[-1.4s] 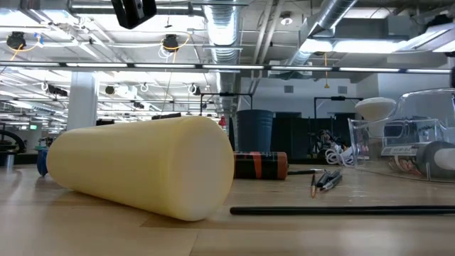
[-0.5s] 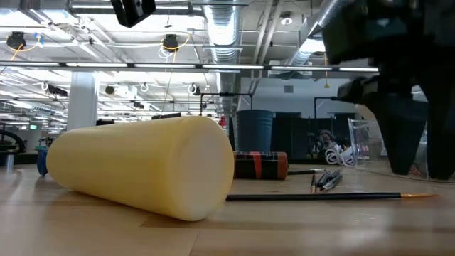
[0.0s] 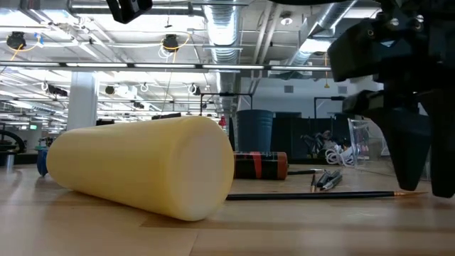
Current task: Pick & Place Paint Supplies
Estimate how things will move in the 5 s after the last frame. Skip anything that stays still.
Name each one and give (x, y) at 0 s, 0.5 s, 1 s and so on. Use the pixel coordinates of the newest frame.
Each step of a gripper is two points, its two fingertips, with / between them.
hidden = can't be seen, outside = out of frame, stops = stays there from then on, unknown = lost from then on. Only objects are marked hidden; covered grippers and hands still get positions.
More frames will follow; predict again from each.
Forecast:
long black paintbrush: (327, 195) (325, 193) (323, 191) (321, 188) (338, 176) (342, 100) (287, 68) (279, 60) (271, 47) (268, 23) (265, 24)
robot's right gripper: (436, 195)/(406, 188) (438, 202)/(412, 196) (441, 214)/(415, 207) (419, 209)/(418, 209) (431, 168)/(431, 168) (417, 82)/(417, 82) (339, 56)/(339, 56) (310, 70)/(310, 70) (297, 26)/(297, 26) outside outside

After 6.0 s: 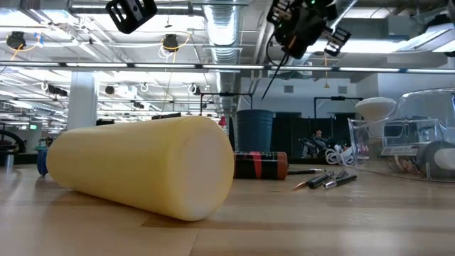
long black paintbrush: (278, 68) (272, 84) (272, 85) (264, 105) (256, 125) (252, 133) stops
robot's left gripper: outside outside outside outside outside outside outside outside outside (143, 8)/(143, 8) outside
robot's right gripper: (297, 36)/(297, 36) (292, 48)/(292, 48) (291, 48)/(291, 48) (289, 49)/(291, 50) outside/(271, 1) outside outside outside outside outside outside

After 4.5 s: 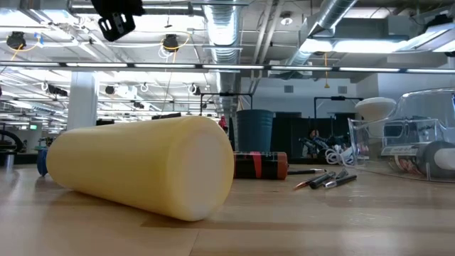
yellow paint bottle: (140, 166) (140, 166) (140, 166) (140, 166) (137, 166) (149, 142) (263, 32) (336, 18) (376, 46) (379, 80) (378, 96)
robot's left gripper: (143, 8)/(143, 8) outside (136, 19)/(136, 19) (154, 62)/(99, 36) (148, 156)/(58, 153) (137, 179)/(121, 172) (270, 37)/(278, 15) (331, 39)/(336, 24) (371, 55)/(379, 41) (381, 89)/(389, 77) (370, 104)/(379, 93)

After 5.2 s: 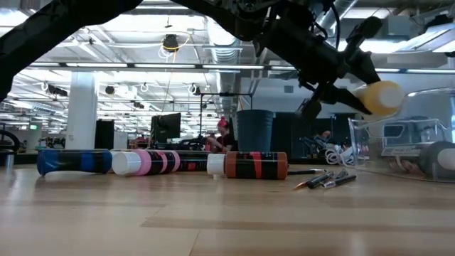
yellow paint bottle: (379, 98) (386, 76) (386, 64) (385, 66) (381, 76) (373, 86) (370, 90) (373, 88) (377, 85) (373, 90) (371, 94)
gray paint bottle: (427, 159) (431, 159) (432, 159) (432, 159) (432, 159) (432, 159) (428, 159) (417, 158) (407, 157) (414, 158) (418, 159)
robot's left gripper: (374, 105)/(383, 93) (383, 95)/(392, 82) (387, 67)/(394, 53) (384, 72)/(391, 59) (377, 85)/(385, 73) (368, 93)/(375, 82) (368, 93)/(375, 82) (368, 95)/(375, 84) (376, 89)/(384, 77) (368, 98)/(377, 87) (364, 105)/(375, 91)
robot's right gripper: outside outside outside (422, 17)/(422, 17) outside (443, 108)/(443, 108) (405, 128)/(405, 128) (388, 134)/(388, 134) (438, 89)/(438, 89) (416, 87)/(416, 87) (396, 98)/(396, 98)

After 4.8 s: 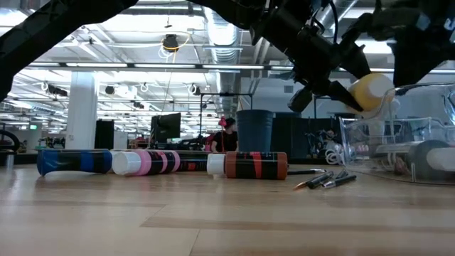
yellow paint bottle: (370, 93) (372, 95) (393, 144) (393, 157) (393, 157) (391, 157) (378, 158) (370, 158) stops
gray paint bottle: (419, 159) (415, 159) (429, 159) (431, 159) (431, 159) (430, 159) (425, 159) (422, 159) stops
robot's left gripper: (365, 102)/(375, 90) (366, 104)/(378, 89) (365, 105)/(385, 80) (366, 103)/(385, 80) (335, 43)/(348, 25) outside outside outside outside outside outside
robot's right gripper: (394, 95)/(394, 95) (398, 97)/(398, 97) (402, 96)/(402, 96) (414, 94)/(414, 94) (442, 83)/(442, 83) (449, 138)/(449, 138) (405, 152)/(405, 152) (376, 124)/(376, 124) outside outside (411, 69)/(411, 69)

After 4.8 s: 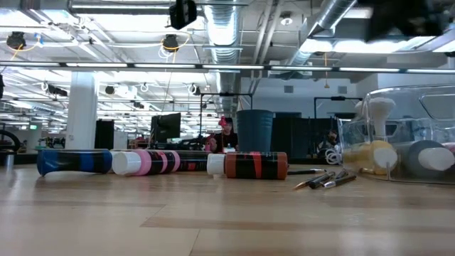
gray paint bottle: (421, 159) (421, 159) (420, 159) (414, 158) (408, 158) (408, 158) (409, 158) (407, 158) (406, 158) stops
robot's right gripper: (368, 45)/(368, 45) (441, 101)/(441, 101) (434, 137)/(434, 137) (432, 146)/(432, 146) outside outside outside outside outside outside outside

